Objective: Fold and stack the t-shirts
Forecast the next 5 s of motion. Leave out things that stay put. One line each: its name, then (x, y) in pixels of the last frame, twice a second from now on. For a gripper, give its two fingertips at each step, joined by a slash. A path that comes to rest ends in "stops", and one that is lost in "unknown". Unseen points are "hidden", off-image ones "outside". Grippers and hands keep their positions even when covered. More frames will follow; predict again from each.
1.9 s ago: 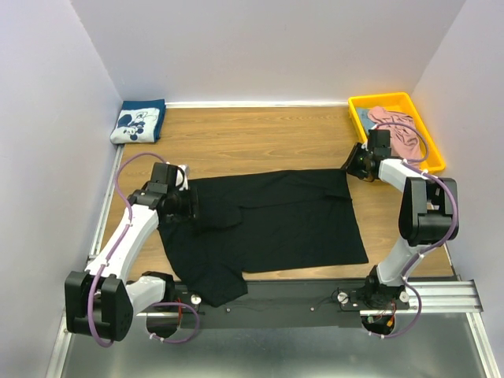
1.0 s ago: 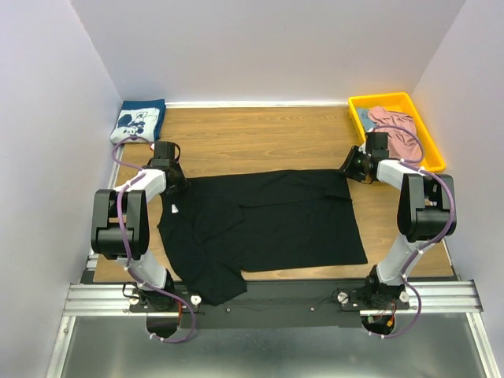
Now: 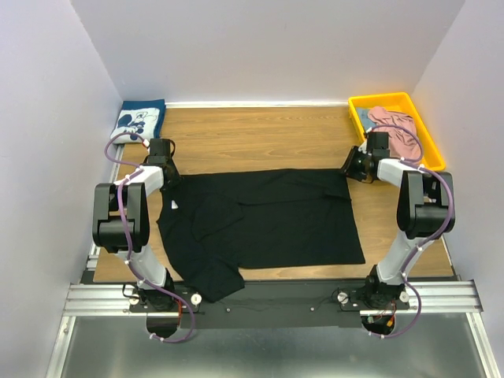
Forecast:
black t-shirt: (256, 225) (257, 220) (258, 216) (258, 216) (258, 214) stops
robot's left gripper: (174, 184)/(176, 183) (173, 183)/(174, 182) (172, 182)/(173, 181) (172, 182)/(173, 181) (172, 181)/(173, 181) (171, 181)/(172, 181) (165, 182)/(174, 179) (168, 191)/(179, 185) (173, 202)/(180, 198) (177, 201)/(178, 201) (173, 202)/(173, 202)
robot's right gripper: (339, 172)/(345, 174) (343, 161)/(343, 161) (340, 160)/(343, 161) (340, 154)/(340, 154) (340, 152)/(340, 152) (340, 143)/(340, 143) (337, 144)/(344, 147) (330, 164)/(336, 168) (332, 172)/(337, 176) stops

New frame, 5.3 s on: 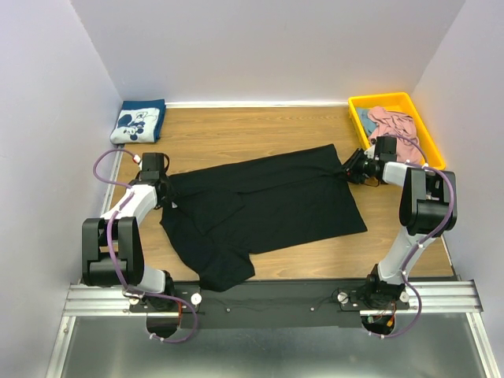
black t-shirt: (258, 211) (257, 211) (256, 211) (256, 211) (256, 211) (257, 210) (257, 210) (255, 209) (253, 206) (252, 205) (252, 201)
robot's left gripper: (170, 199)/(170, 199) (169, 195)/(169, 195) (169, 196)/(169, 196) (163, 192)/(163, 192) (160, 200)/(171, 195) (159, 182)/(169, 177) (162, 179)/(166, 177) (159, 170)/(159, 170) (158, 169)/(158, 169) (155, 162)/(164, 157) (172, 180)/(174, 179)
robot's right gripper: (335, 172)/(340, 176) (338, 165)/(343, 170) (335, 163)/(340, 168) (335, 162)/(340, 167) (336, 161)/(341, 166) (327, 139)/(332, 143) (321, 147)/(326, 151) (321, 148)/(326, 152) (321, 148)/(326, 151) (320, 141)/(325, 145) (314, 146)/(319, 151)

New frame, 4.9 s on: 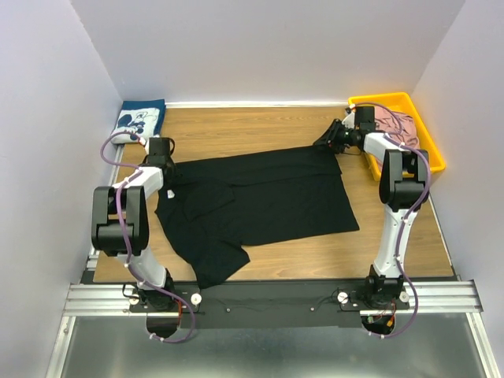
black t-shirt: (251, 205) (254, 187) (255, 186) (256, 184) (258, 179) stops
robot's left gripper: (172, 179)/(175, 178) (173, 160)/(176, 158) (169, 147)/(179, 142) (181, 196)/(192, 191) (179, 182)/(188, 176) (170, 191)/(181, 184) (178, 217)/(188, 212) (178, 211)/(188, 206) (183, 211)/(187, 209) (183, 211)/(183, 211) (183, 212)/(183, 212)
robot's right gripper: (314, 144)/(318, 148) (318, 133)/(323, 137) (308, 130)/(313, 134) (277, 181)/(283, 183) (286, 173)/(292, 175) (309, 180)/(319, 183) (328, 199)/(340, 201) (328, 200)/(340, 202) (330, 200)/(342, 203) (348, 202)/(360, 207) (352, 204)/(361, 209)

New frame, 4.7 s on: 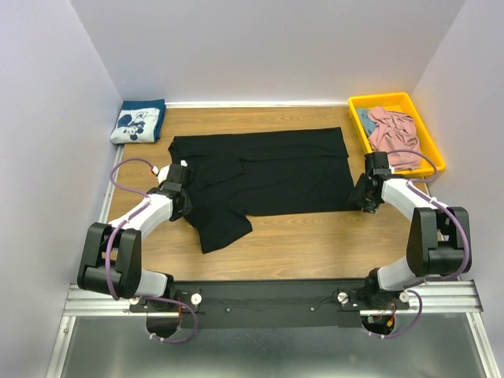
black t-shirt: (258, 178) (258, 178) (257, 181) (255, 172) (253, 166) (253, 165) (253, 165) (253, 165) (253, 165) (255, 162) (257, 161)
robot's left gripper: (183, 212)/(183, 212) (183, 212)/(183, 212) (179, 205)/(179, 205) (176, 191)/(176, 191) (173, 174)/(173, 174) (177, 176)/(177, 176) (164, 180)/(181, 171) (181, 206)/(201, 200) (195, 211)/(200, 210) (203, 157)/(203, 157) (198, 136)/(198, 136)
robot's right gripper: (352, 204)/(364, 210) (353, 204)/(360, 208) (358, 208)/(358, 208) (356, 180)/(356, 180) (349, 167)/(349, 167) (346, 170)/(346, 170) (340, 164)/(354, 170) (334, 173)/(352, 179) (331, 180)/(350, 187) (331, 177)/(350, 184) (314, 164)/(331, 169)

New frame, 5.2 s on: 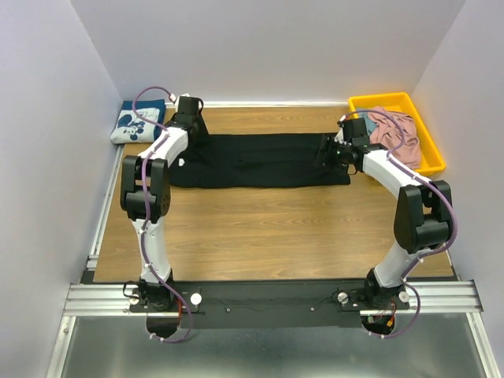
black t-shirt: (257, 161) (257, 161) (257, 161) (256, 164) (255, 169) (254, 176) (255, 176) (258, 177) stops
robot's left gripper: (191, 140)/(204, 135) (156, 160)/(174, 148) (162, 185)/(176, 174) (168, 180)/(174, 176) (165, 193)/(165, 193) (153, 208)/(157, 202) (166, 174)/(172, 169) (171, 196)/(175, 192) (166, 197)/(171, 192) (164, 194)/(170, 189) (170, 185)/(182, 177)
robot's right gripper: (310, 164)/(327, 169) (322, 168)/(338, 176) (332, 170)/(344, 180) (334, 163)/(343, 172) (341, 175)/(348, 185) (340, 186)/(348, 197) (333, 168)/(341, 176) (341, 180)/(348, 189) (342, 176)/(348, 183) (337, 174)/(339, 176) (322, 152)/(327, 156)

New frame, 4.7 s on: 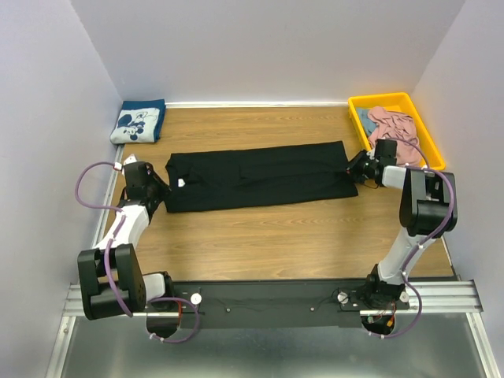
black t-shirt: (261, 177) (261, 177) (264, 180) (268, 187) (270, 191) stops
robot's left gripper: (162, 194)/(170, 187) (186, 182)/(196, 177) (190, 203)/(198, 198) (182, 212)/(189, 207) (174, 175)/(189, 167) (180, 168)/(195, 162) (189, 169)/(204, 164) (195, 167)/(207, 164) (199, 164)/(205, 163) (203, 164)/(208, 163) (207, 164)/(207, 164)
robot's right gripper: (338, 170)/(340, 173) (291, 144)/(296, 146) (290, 188)/(295, 191) (299, 205)/(306, 208) (268, 165)/(274, 168) (249, 176)/(254, 179) (245, 173)/(250, 176) stops

